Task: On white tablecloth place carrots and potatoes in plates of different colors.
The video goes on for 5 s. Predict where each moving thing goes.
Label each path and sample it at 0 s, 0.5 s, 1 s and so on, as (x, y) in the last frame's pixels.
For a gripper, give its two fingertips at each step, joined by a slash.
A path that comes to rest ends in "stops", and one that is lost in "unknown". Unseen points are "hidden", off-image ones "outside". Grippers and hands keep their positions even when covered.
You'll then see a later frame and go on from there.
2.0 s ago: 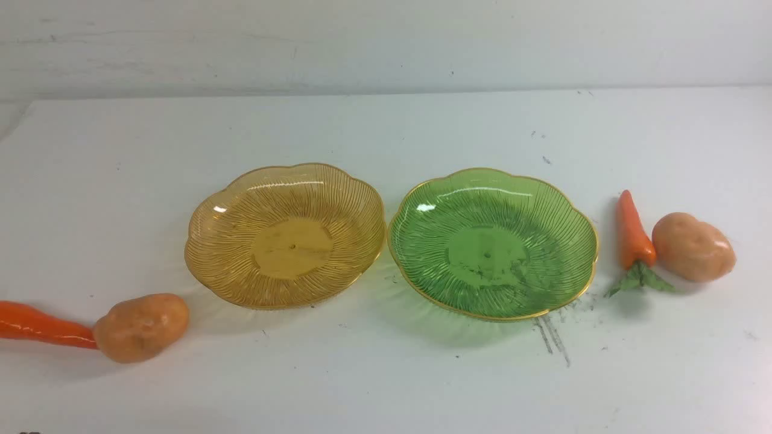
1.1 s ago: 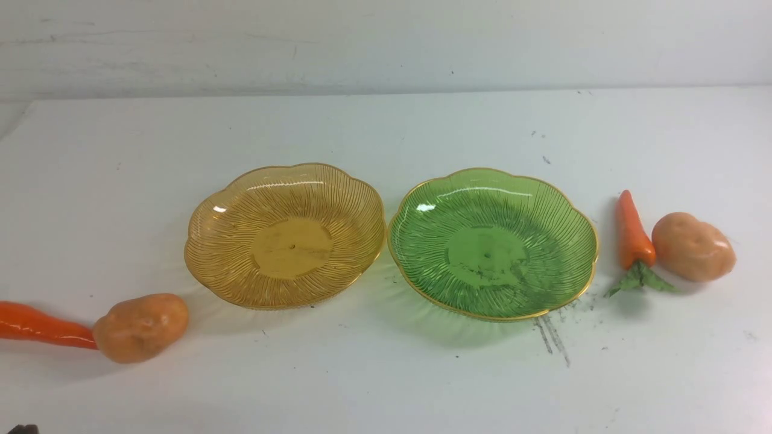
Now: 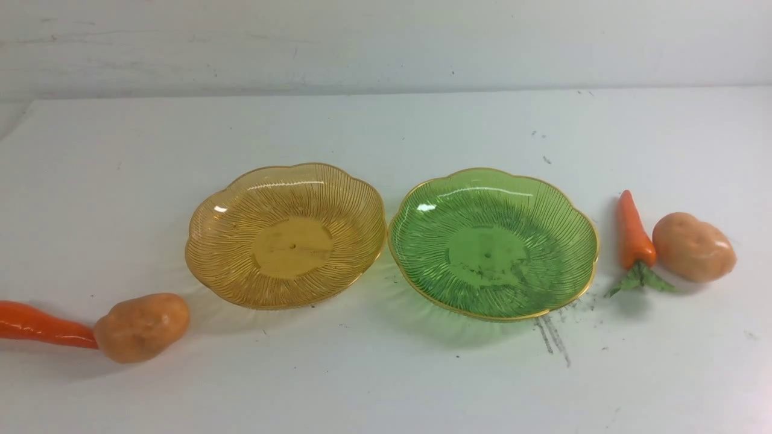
dimpled brown potato: (141, 328) (141, 328) (141, 328) (141, 328) (137, 329) (137, 322) (167, 270) (268, 219) (276, 244) stops
robot's left gripper: outside (100, 287)/(100, 287) (93, 259)/(93, 259) (117, 271)/(167, 288) (124, 299)/(174, 324) (126, 315)/(171, 334) (139, 229)/(192, 237) (256, 207)/(302, 214) (238, 215)/(292, 220) (145, 198)/(145, 198) outside/(2, 330)
robot's right gripper: outside outside (752, 359)/(752, 359) (742, 354)/(742, 354) (742, 354)/(742, 354) (742, 354)/(742, 354) (741, 353)/(741, 353) (734, 350)/(734, 350) stops

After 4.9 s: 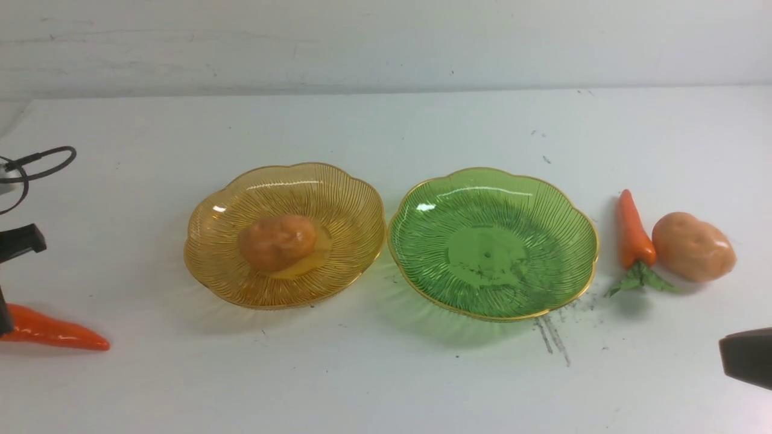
long orange carrot: (33, 325) (32, 328) (50, 319) (161, 232) (241, 166) (304, 172) (435, 224) (512, 253) stops
short orange carrot: (635, 242) (635, 242) (635, 242) (635, 242) (635, 242) (635, 242) (635, 242) (635, 242) (635, 242) (635, 242) (623, 194)
robot's left gripper: outside outside/(47, 318) (2, 360)/(37, 342) (125, 199)/(148, 193) (221, 201)/(244, 201) (344, 145)/(363, 143) (484, 220)/(516, 225) (465, 164)/(476, 165) (357, 111)/(357, 111) (253, 243)/(253, 243) (214, 231)/(214, 231)
robot's right gripper: (733, 349)/(733, 349) (733, 349)/(733, 349) (733, 349)/(733, 349) (733, 349)/(733, 349) (733, 349)/(733, 349) (733, 349)/(733, 349) (733, 347)/(733, 347) outside (708, 177)/(711, 177) (625, 186)/(667, 190) (601, 201)/(645, 202)

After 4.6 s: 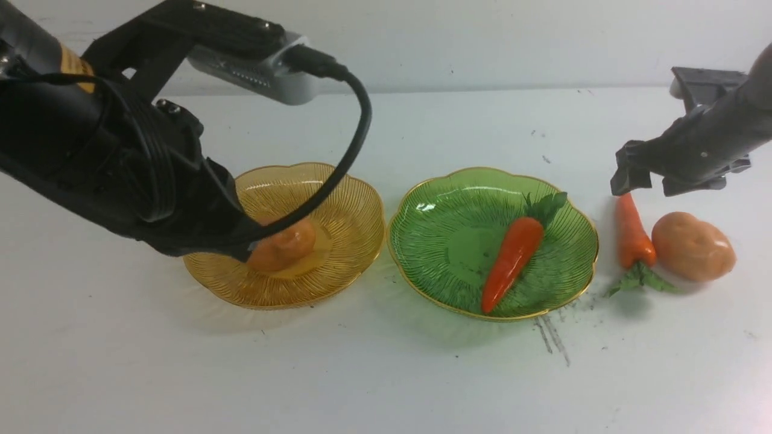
short orange carrot: (635, 242) (621, 182) (607, 122) (539, 155) (454, 260) stops
oval brown potato: (692, 247) hidden hidden hidden hidden hidden hidden hidden hidden (768, 240) (432, 139)
robot's left gripper: (243, 242)/(243, 242) (208, 228)/(208, 228) (209, 221)/(209, 221) (209, 219)/(209, 219) (205, 227)/(205, 227) (209, 229)/(209, 229) (213, 231)/(213, 231) (213, 231)/(213, 231) (211, 271)/(211, 271) (205, 270)/(205, 270) (82, 233)/(82, 234)
robot's right gripper: (617, 187)/(663, 190) (608, 212)/(651, 211) (596, 150)/(613, 150) (496, 72)/(512, 75) (425, 158)/(477, 160) (765, 162)/outside outside outside outside (762, 244)/outside (414, 140)/(462, 143)

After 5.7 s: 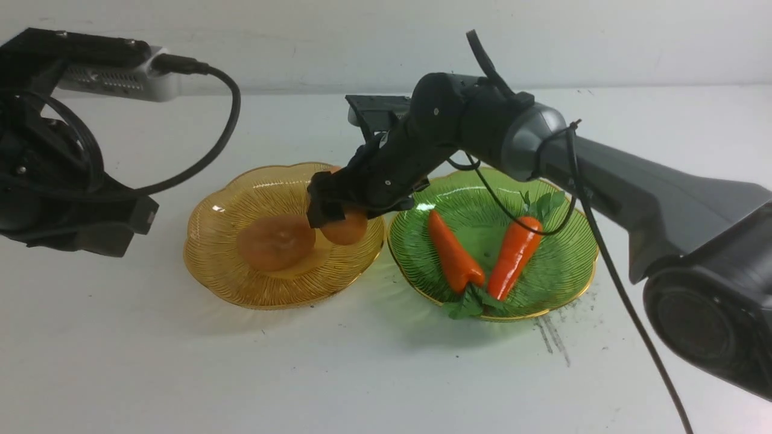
robot's left gripper: (111, 242)/(111, 242) (122, 239)/(122, 239) (22, 226)/(22, 226) outside (37, 363)/(37, 363) (55, 346)/(55, 346) (55, 346)/(55, 346) (0, 357)/(0, 358) outside stops
robot's right gripper: (311, 214)/(357, 210) (328, 207)/(381, 196) outside outside outside outside stops

